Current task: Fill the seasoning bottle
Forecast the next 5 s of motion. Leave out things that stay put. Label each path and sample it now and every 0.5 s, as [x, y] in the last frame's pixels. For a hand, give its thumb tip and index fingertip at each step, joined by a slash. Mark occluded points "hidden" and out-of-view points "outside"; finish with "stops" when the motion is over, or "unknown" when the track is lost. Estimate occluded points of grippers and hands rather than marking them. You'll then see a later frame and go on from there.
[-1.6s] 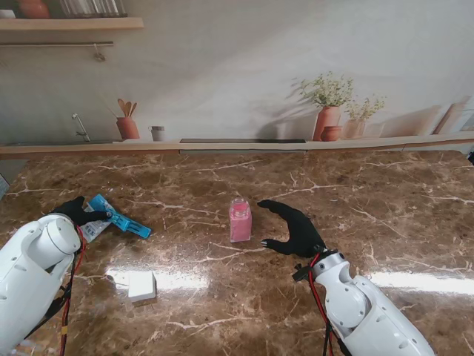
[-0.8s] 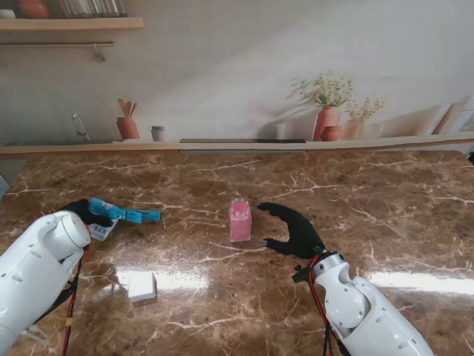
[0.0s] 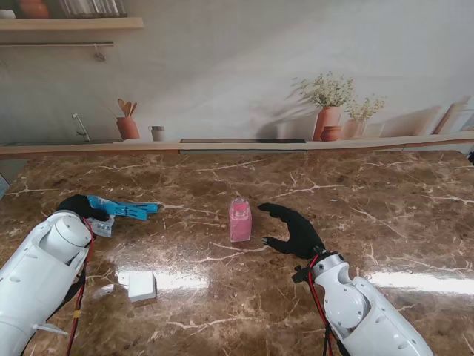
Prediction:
blue and white seasoning bag: [100, 216] [102, 219] [105, 220] [111, 211] [126, 190] [173, 194] [215, 212] [220, 214] [223, 217] [231, 217] [234, 217]
blue plastic clamp: [131, 210] [134, 213] [138, 215] [147, 206] [165, 185] [216, 194] [258, 214] [265, 215] [270, 213] [276, 209] [280, 207]
left black-gloved robot hand: [108, 217]/[97, 208] [109, 219]/[100, 209] [111, 219]/[102, 208] [116, 207]/[106, 197] [131, 186]/[119, 174] [179, 190]/[167, 177] [221, 210]/[207, 196] [226, 211]/[211, 198] [228, 214]/[214, 200] [232, 217]/[220, 202] [236, 224]/[224, 204]
right black-gloved robot hand: [262, 240]/[258, 207] [263, 239]/[258, 206] [264, 237]/[260, 204] [270, 228]/[268, 193] [278, 214]/[276, 171] [260, 225]/[262, 163] [256, 232]/[257, 170] [264, 236]/[265, 191] [270, 235]/[268, 194] [278, 228]/[275, 191] [279, 224]/[278, 188]

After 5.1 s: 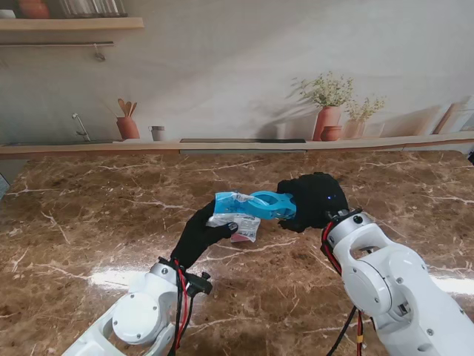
blue and white seasoning bag: [235, 217] [230, 223] [230, 225] [235, 224] [235, 222] [233, 221] [231, 222] [230, 222] [233, 224] [241, 224] [246, 224]
blue plastic clamp: [281, 206] [274, 210] [274, 209] [289, 205] [310, 211] [333, 223] [333, 234] [332, 237] [326, 233] [324, 224] [324, 222]
left black-gloved robot hand: [236, 226]/[224, 205] [242, 235]/[226, 215] [244, 238]/[227, 218] [243, 236]/[228, 216] [239, 235]/[226, 214] [235, 234]/[222, 214] [233, 236]/[221, 214] [233, 237]/[221, 215] [235, 238]/[222, 216] [242, 239]/[228, 216] [247, 239]/[233, 216]
right black-gloved robot hand: [279, 223]/[278, 187] [275, 227]/[270, 190] [280, 225]/[269, 189] [296, 222]/[286, 185] [314, 227]/[311, 193] [333, 238]/[338, 208] [333, 247]/[335, 220] [324, 253]/[333, 219] [307, 233]/[323, 192] [276, 234]/[291, 181] [259, 236]/[267, 183]

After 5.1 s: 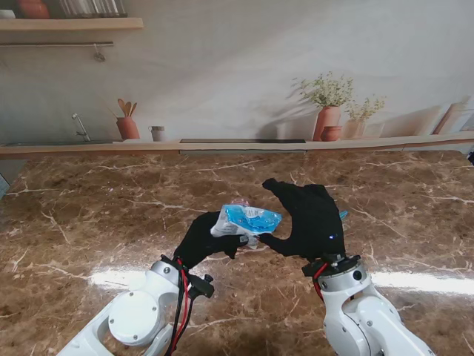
blue and white seasoning bag: [247, 224] [245, 225] [247, 225] [239, 216] [229, 207] [219, 199] [214, 194] [210, 189] [209, 188] stops
left black-gloved robot hand: [247, 240]/[233, 216] [248, 242]/[235, 218] [249, 239]/[236, 217] [240, 234]/[227, 212] [228, 225]/[216, 204] [216, 217]/[205, 195] [207, 210]/[201, 187] [200, 202]/[199, 179] [198, 200]/[197, 177] [196, 197]/[196, 174] [193, 195]/[194, 172]
right black-gloved robot hand: [257, 236]/[263, 184] [266, 222]/[260, 205] [267, 218]/[266, 205] [276, 204]/[280, 197] [278, 210]/[283, 195] [280, 216]/[286, 193] [275, 231]/[283, 201] stops

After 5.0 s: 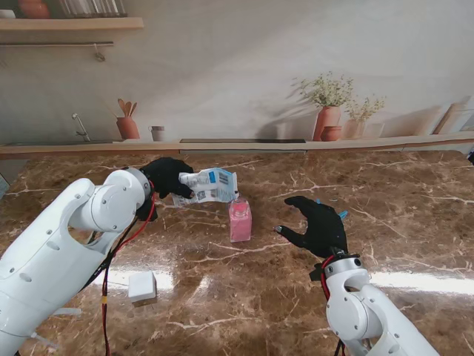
blue and white seasoning bag: [207, 186] [214, 185] [218, 186] stops
left black-gloved robot hand: [193, 195]/[194, 172] [200, 191]/[201, 168] [203, 191]/[207, 167] [205, 188]/[213, 166] stops

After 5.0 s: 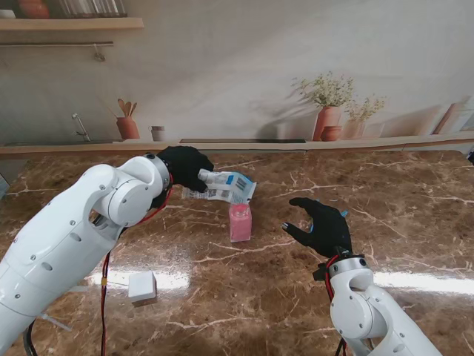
blue and white seasoning bag: [221, 186] [219, 189] [219, 187] [214, 184] [223, 191] [237, 201] [240, 209] [242, 218] [245, 226] [239, 245] [232, 265]
left black-gloved robot hand: [206, 190]/[213, 168] [205, 192]/[210, 171] [206, 192]/[209, 171] [203, 191]/[203, 172] [219, 200]/[212, 184] [239, 212]/[226, 200] [243, 222]/[230, 208] [247, 231]/[233, 217] [251, 241]/[237, 225] [243, 250]/[236, 234] [234, 259]/[235, 243]
right black-gloved robot hand: [283, 225]/[290, 202] [282, 225]/[288, 202] [282, 226]/[287, 203] [281, 227]/[286, 204] [277, 223]/[285, 197] [273, 217]/[283, 188] [268, 216]/[273, 193] [262, 215]/[263, 197] [257, 214]/[253, 202] [250, 232]/[247, 219] [243, 250]/[241, 236]

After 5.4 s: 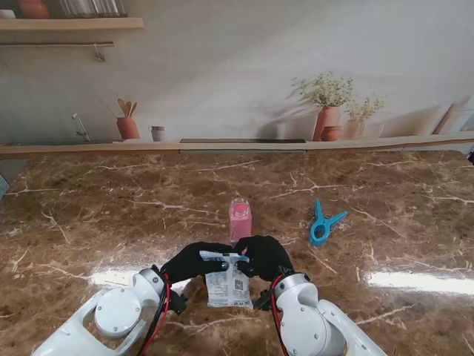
blue and white seasoning bag: [227, 280] [230, 282] [232, 286] [232, 288] [232, 291] [232, 295] [232, 292] [229, 287] stops
left black-gloved robot hand: [227, 266]/[235, 250] [229, 264]/[237, 248] [227, 266]/[239, 251] [226, 267]/[239, 260] [226, 269]/[240, 266] [225, 272]/[242, 269] [226, 273]/[237, 260] [226, 274]/[232, 258] [226, 271]/[231, 260] [225, 270]/[231, 260] [224, 274]/[232, 263]
right black-gloved robot hand: [237, 264]/[236, 250] [242, 262]/[240, 249] [246, 263]/[242, 253] [246, 257]/[246, 250] [244, 266]/[245, 260] [242, 279]/[244, 269] [242, 278]/[241, 266] [237, 272]/[235, 260] [236, 269]/[234, 257] [237, 272]/[234, 259] [237, 274]/[233, 262]

